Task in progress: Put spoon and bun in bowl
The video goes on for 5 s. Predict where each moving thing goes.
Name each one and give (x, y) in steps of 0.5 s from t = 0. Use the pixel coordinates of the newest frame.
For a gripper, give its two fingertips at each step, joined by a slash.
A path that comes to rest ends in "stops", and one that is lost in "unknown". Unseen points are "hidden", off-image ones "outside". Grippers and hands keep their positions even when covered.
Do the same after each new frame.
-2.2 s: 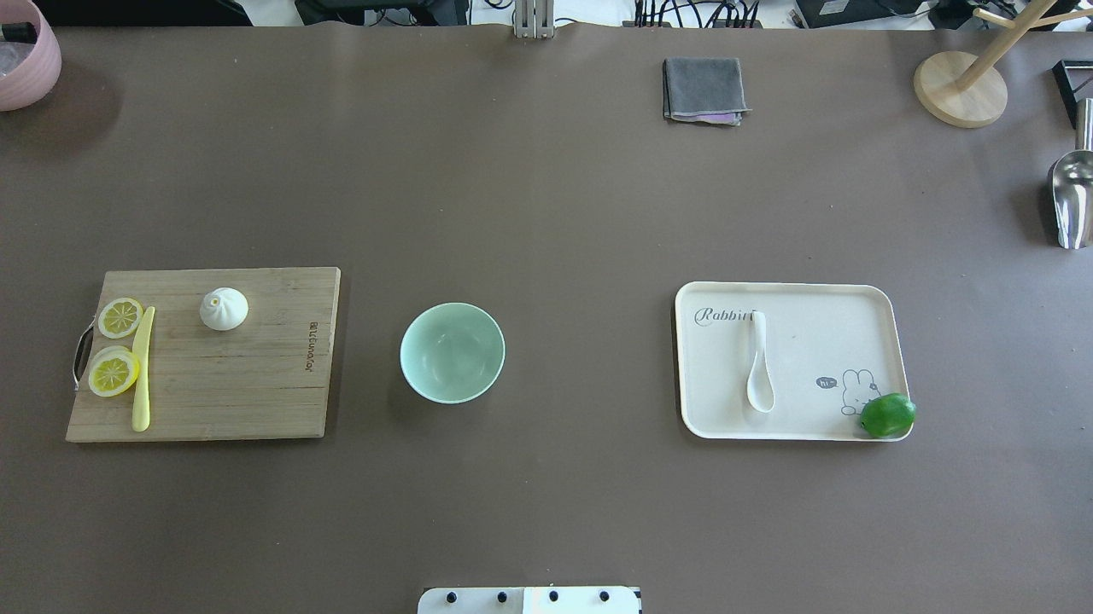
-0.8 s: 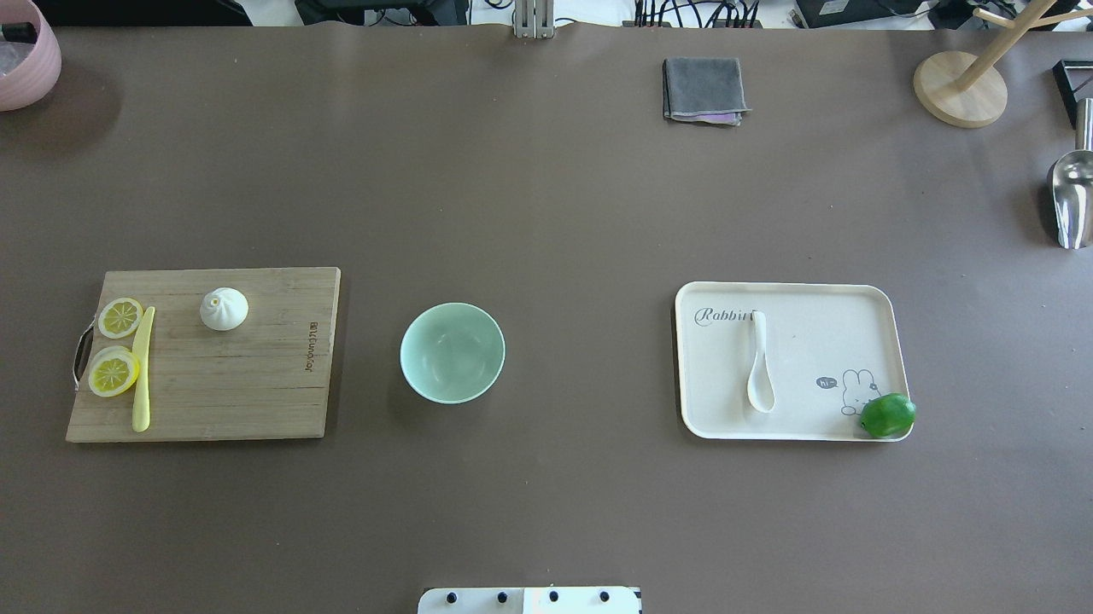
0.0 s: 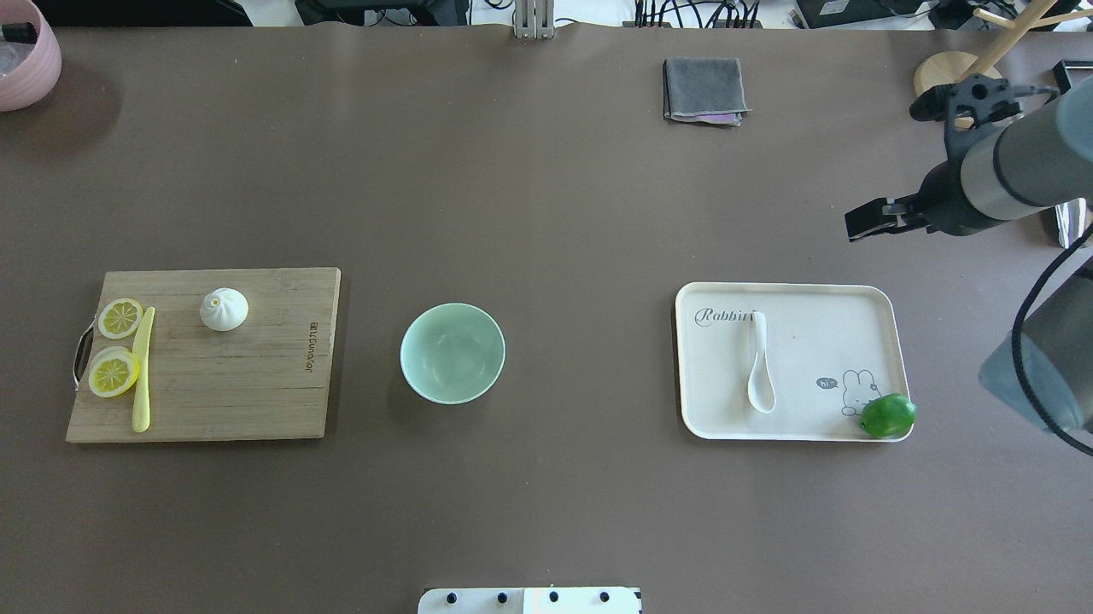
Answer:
white ceramic spoon: (760, 363) (760, 363) (760, 363) (759, 363) (758, 362) (738, 357) (636, 346) (552, 339) hidden hidden hidden
robot's left gripper: outside outside outside outside outside outside outside outside outside outside (22, 191)/(73, 216)
robot's right gripper: (853, 234)/(923, 225) (750, 288)/(815, 284) (723, 325)/(775, 326) (731, 336)/(771, 336) (740, 339)/(766, 340) (729, 334)/(740, 334) (640, 315)/(652, 318) (518, 313)/(529, 319) (475, 314)/(486, 322) (463, 298)/(495, 318) (504, 251)/(570, 276)

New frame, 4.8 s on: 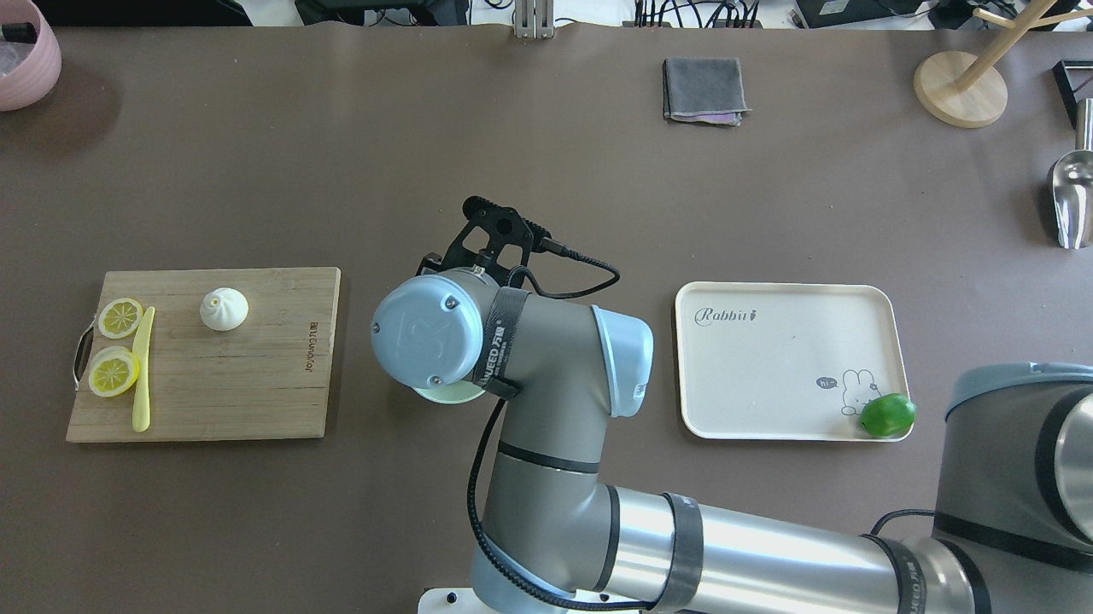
white steamed bun: (224, 309) (224, 309) (224, 309) (224, 309) (230, 306) (289, 298) (381, 311) (443, 349) (469, 367) stops
robot's left gripper: outside/(4, 211) (135, 217)/(189, 237) (207, 266)/(262, 284) (214, 287)/(267, 305) (230, 295)/(262, 306) (283, 276)/(293, 278) (403, 304)/(410, 304) (462, 349)/(479, 351) (432, 333)/(490, 340) (316, 283)/(373, 293) (118, 253)/(172, 275)
robot's right gripper: (465, 273)/(525, 301) (588, 214)/(659, 227) (687, 189)/(756, 190) (697, 191)/(766, 191) (697, 193)/(765, 193) (696, 195)/(764, 195) (694, 198)/(762, 198) (694, 199)/(762, 198) (696, 201)/(764, 200) (741, 199)/(809, 192) (903, 195)/(967, 170)

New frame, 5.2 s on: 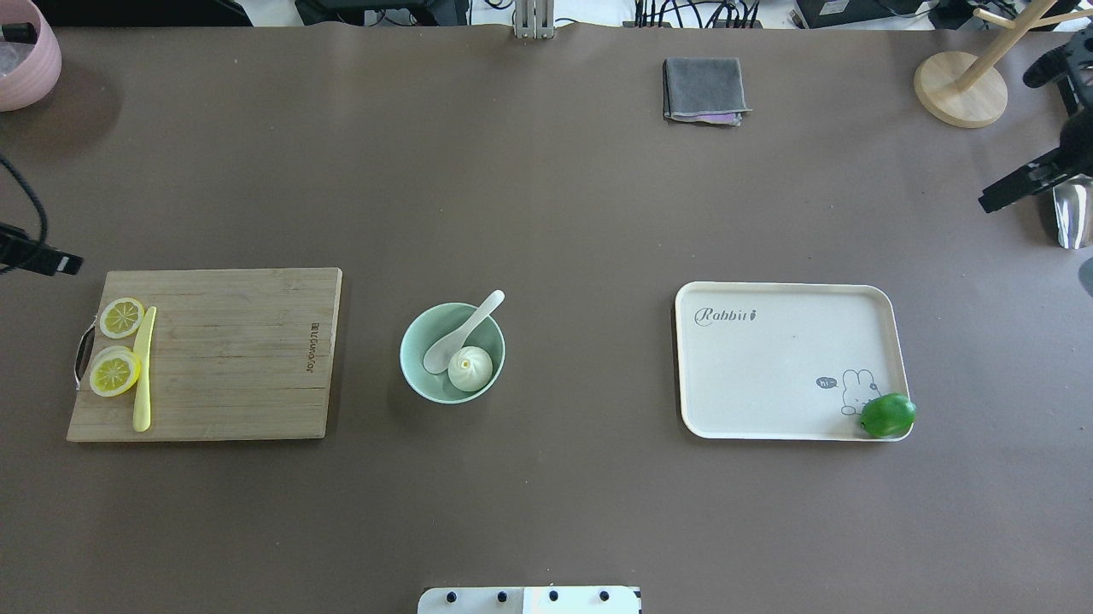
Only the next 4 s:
robot's left gripper: (21, 240)/(74, 267) outside outside outside outside stops
robot's right gripper: (988, 207)/(1050, 178) outside outside outside outside outside outside outside outside

